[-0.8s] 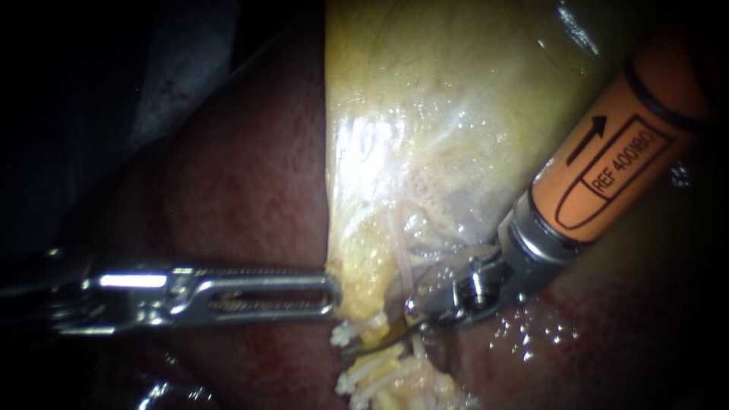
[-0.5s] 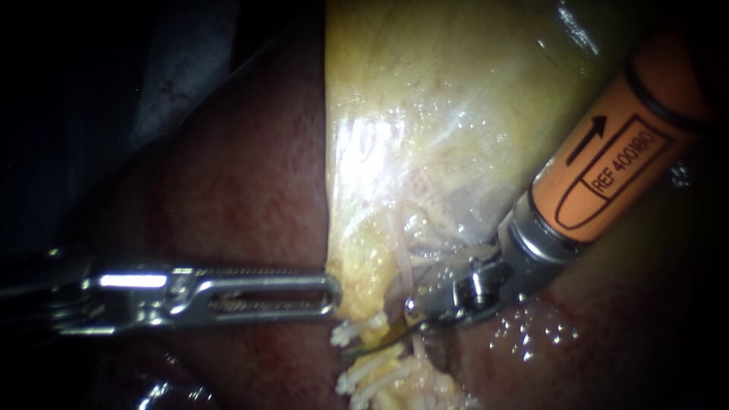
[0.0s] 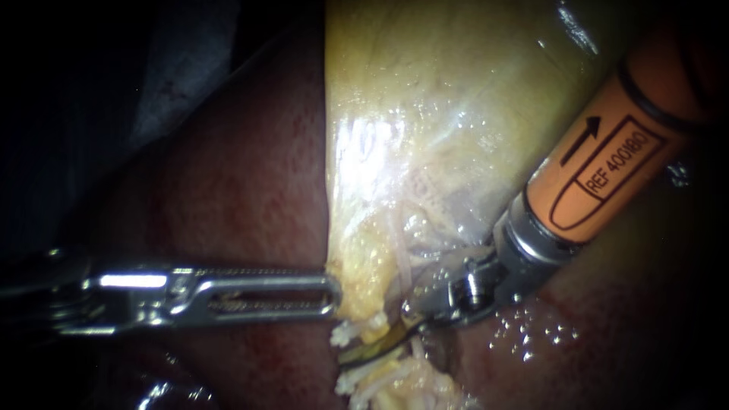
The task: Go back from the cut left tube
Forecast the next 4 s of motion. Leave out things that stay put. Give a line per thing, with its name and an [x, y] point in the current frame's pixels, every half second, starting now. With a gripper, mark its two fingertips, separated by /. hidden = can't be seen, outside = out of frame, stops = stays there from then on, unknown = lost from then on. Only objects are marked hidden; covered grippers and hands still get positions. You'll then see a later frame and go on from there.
yellow gallbladder with clipped duct: [474, 143] [474, 143] [474, 143] [474, 143] [474, 143] [474, 143] [477, 142] [488, 138] [497, 134]
left gripper: [338, 289]/[334, 297] [338, 289]/[334, 297] [338, 289]/[334, 297] [338, 289]/[333, 297] [337, 289]/[333, 297] [338, 289]/[333, 297] [346, 285]/[341, 294] [372, 270]/[367, 279] [393, 257]/[388, 266]
right gripper (curved scissors): [338, 363]/[342, 356] [345, 380]/[343, 361] [362, 389]/[354, 356] [425, 361]/[405, 314] [488, 333]/[456, 272] [549, 280]/[512, 211] [574, 250]/[539, 179] stops

